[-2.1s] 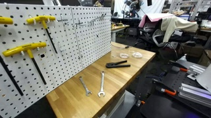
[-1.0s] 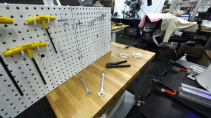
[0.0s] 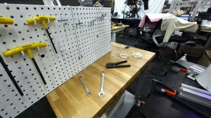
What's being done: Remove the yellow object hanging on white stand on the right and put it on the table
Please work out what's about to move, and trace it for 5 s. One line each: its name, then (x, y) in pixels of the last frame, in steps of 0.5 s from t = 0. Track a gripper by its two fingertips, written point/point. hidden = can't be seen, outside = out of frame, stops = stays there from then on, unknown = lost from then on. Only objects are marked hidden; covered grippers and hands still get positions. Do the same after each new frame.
gripper: (146, 10)/(136, 13) (141, 16)/(132, 20) (139, 18)/(129, 21) (119, 19)/(109, 21) (117, 19)/(107, 21) (111, 18)/(100, 19) (83, 15)/(67, 16) (66, 17)/(47, 17) (65, 19)/(46, 19) (63, 25)/(43, 28) (60, 27)/(40, 30)

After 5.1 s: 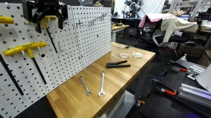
small yellow T-handle hex key: (44, 26) (44, 26) (44, 26) (44, 26) (44, 27) (44, 24) (42, 19) (42, 14) (65, 22) (90, 45) (92, 84)
short silver wrench: (86, 87) (86, 87) (86, 87) (86, 87) (86, 87) (86, 87) (86, 87) (86, 87) (86, 87) (85, 87) (80, 89)
gripper: (60, 29)/(40, 32) (60, 30)/(43, 34) (57, 34)/(47, 36) (55, 36)/(50, 37) (51, 38)/(50, 38) (51, 38)/(50, 38) (47, 29)/(46, 30) (49, 27)/(47, 27) (70, 34)/(69, 35) (98, 51)/(97, 52) (102, 62)/(101, 62)

